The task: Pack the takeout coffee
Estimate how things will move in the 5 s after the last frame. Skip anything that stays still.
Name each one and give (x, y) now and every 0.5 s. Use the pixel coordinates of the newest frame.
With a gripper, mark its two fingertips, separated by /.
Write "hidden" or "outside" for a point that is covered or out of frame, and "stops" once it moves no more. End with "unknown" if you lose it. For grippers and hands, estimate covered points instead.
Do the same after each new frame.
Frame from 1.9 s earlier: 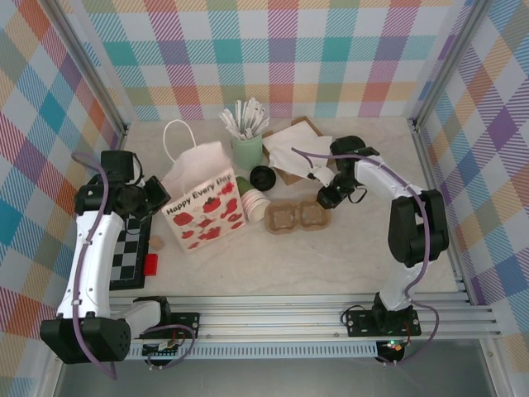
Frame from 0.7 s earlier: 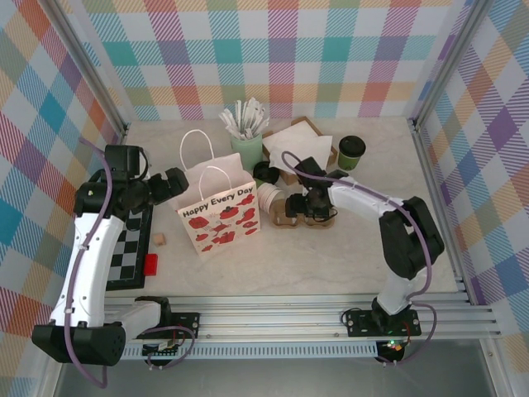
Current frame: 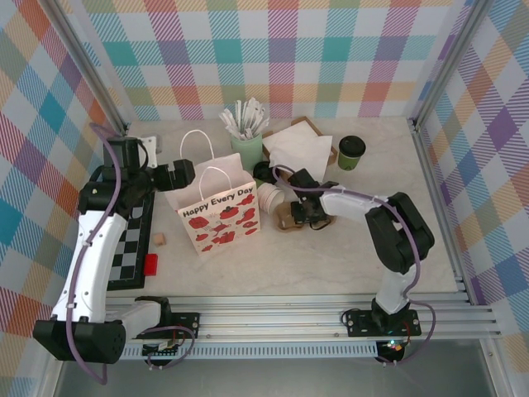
printed paper bag: (215, 203) (215, 203) (218, 204) (221, 206) (224, 208) (226, 210) (236, 213) (259, 217) (275, 217) stops
brown cardboard cup carrier: (304, 215) (324, 219) (330, 219) (330, 213) (330, 205) (330, 197) (332, 179) (313, 161) (283, 160) (280, 172) (280, 173)
robot's left gripper: (159, 173)/(190, 169) (172, 176)/(200, 176) (179, 178)/(206, 179) (201, 187)/(225, 189) (192, 176)/(219, 186) (208, 169)/(222, 176) (229, 178)/(230, 179) (257, 181)/(257, 181) (267, 175)/(267, 175) (239, 167)/(258, 178) (237, 187)/(254, 213)
robot's right gripper: (301, 217)/(305, 216) (328, 217)/(331, 217) (329, 218)/(332, 218) (330, 213)/(333, 213) (328, 210)/(331, 210) (325, 192)/(328, 191) (336, 174)/(339, 174) (310, 153)/(312, 153) (277, 161)/(278, 162) (279, 174)/(281, 175) (278, 174)/(280, 175)

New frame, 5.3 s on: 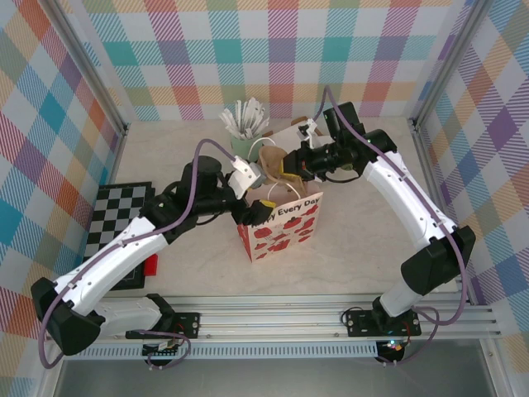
printed paper bag: (278, 215) (280, 215) (286, 213) (288, 213) (286, 212) (286, 211) (284, 210) (283, 211) (283, 211) (281, 210) (279, 209)
brown cardboard cup carrier: (281, 172) (281, 173) (281, 184) (282, 189) (280, 191) (279, 192) (278, 193) (277, 194) (277, 196) (277, 200) (276, 204)
robot's left gripper: (261, 185)/(274, 205) (279, 196)/(281, 202) (281, 203)/(282, 209) (271, 193)/(279, 216) (217, 131)/(249, 142) (252, 140)/(272, 146) (264, 141)/(264, 141) (258, 140)/(259, 140) (243, 137)/(259, 139) (264, 142)/(264, 142) (261, 138)/(261, 138)
robot's right gripper: (279, 172)/(281, 173) (281, 171)/(283, 172) (283, 186)/(286, 186) (283, 192)/(286, 192) (278, 192)/(280, 192) (276, 192)/(279, 192) (276, 194)/(279, 194) (277, 199)/(279, 198) (275, 201)/(278, 201) (275, 203)/(278, 202) (276, 211)/(279, 210)

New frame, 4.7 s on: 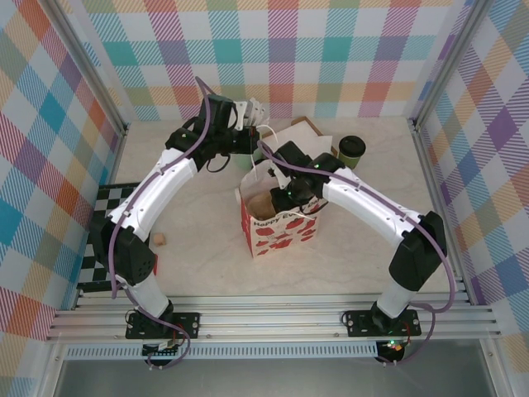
brown cardboard cup carrier: (278, 203) (274, 204) (273, 207) hidden hidden hidden (273, 213) (274, 216) (275, 219) hidden hidden
robot's left gripper: (257, 139)/(257, 139) (261, 140)/(263, 140) (225, 163)/(244, 177) (279, 192)/(287, 214) (285, 210)/(286, 211) (274, 194)/(281, 220) (215, 158)/(236, 164) (237, 162)/(244, 163) (241, 160)/(241, 160) (246, 160)/(246, 160) (248, 165)/(248, 165)
robot's right gripper: (277, 208)/(280, 208) (274, 212)/(277, 211) (272, 214)/(274, 213) (271, 214)/(273, 213) (272, 217)/(274, 216) (273, 222)/(276, 222) (272, 219)/(275, 218) (275, 223)/(277, 223) (277, 227)/(280, 226) (280, 234)/(282, 233) (280, 235)/(284, 234)

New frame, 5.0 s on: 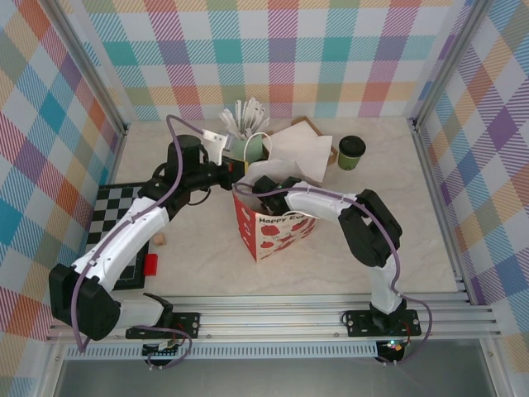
printed paper bag: (275, 212) (276, 210) (275, 210) (277, 213) (278, 213) (278, 213) (279, 213) (283, 213) (285, 211) (286, 212) (287, 218)
robot's left gripper: (248, 165)/(248, 165) (246, 160)/(246, 160) (250, 163)/(250, 163) (250, 165)/(250, 165) (250, 170)/(250, 170) (250, 170)/(250, 170) (251, 172)/(251, 172) (250, 172)/(250, 172) (255, 173)/(255, 173) stops
robot's right gripper: (280, 236)/(284, 234) (281, 232)/(283, 231) (278, 236)/(287, 233) (266, 221)/(281, 216) (273, 228)/(274, 228) (277, 233)/(277, 233) (280, 234)/(281, 234) (281, 237)/(282, 237) (277, 227)/(278, 227) (275, 224)/(279, 222) (258, 205)/(277, 194)

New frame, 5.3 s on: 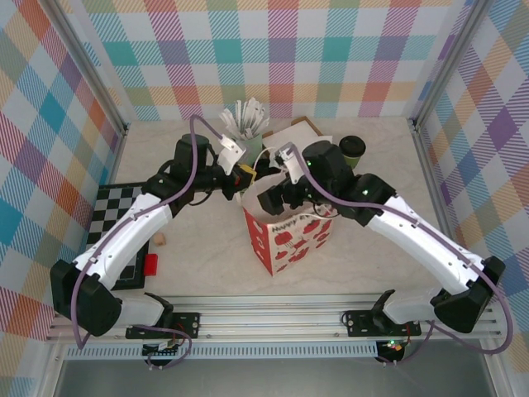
printed paper bag: (288, 222) (288, 222) (287, 222) (287, 222) (287, 222) (282, 216) (277, 210) (272, 204) (271, 202) stops
robot's left gripper: (255, 174)/(255, 174) (258, 172)/(258, 172) (258, 173)/(258, 173) (258, 173)/(258, 173) (258, 173)/(258, 173) (263, 169)/(263, 169) (260, 169)/(260, 169) (248, 162)/(248, 162) stops
robot's right gripper: (261, 195)/(286, 176) (304, 183)/(331, 176) (301, 187)/(329, 183) (326, 175)/(356, 179) (310, 194)/(327, 196) (314, 195)/(315, 195) (308, 200)/(310, 200) (331, 162)/(361, 166) (344, 145)/(369, 153) (342, 137)/(366, 146) (343, 139)/(367, 148)

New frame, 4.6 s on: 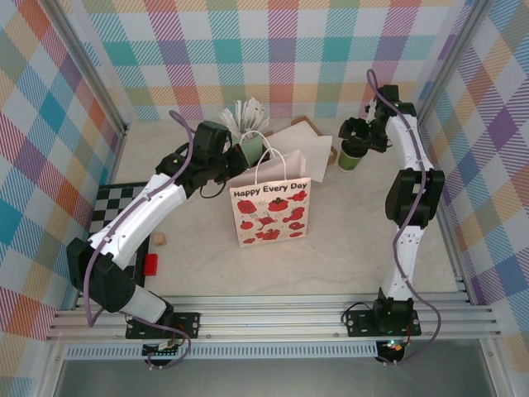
green coffee cup with black lid: (352, 153) (352, 153) (352, 152) (352, 152) (352, 152) (352, 152) (348, 168) (343, 190) (339, 207) stops
robot's right gripper: (343, 138)/(367, 147) (343, 140)/(368, 148) (342, 129)/(367, 138) (345, 134)/(371, 142) (343, 143)/(368, 149) (345, 144)/(364, 149) (345, 166)/(364, 172) (336, 190)/(355, 195) (330, 201)/(357, 207) (328, 203)/(357, 205) (328, 199)/(358, 200)

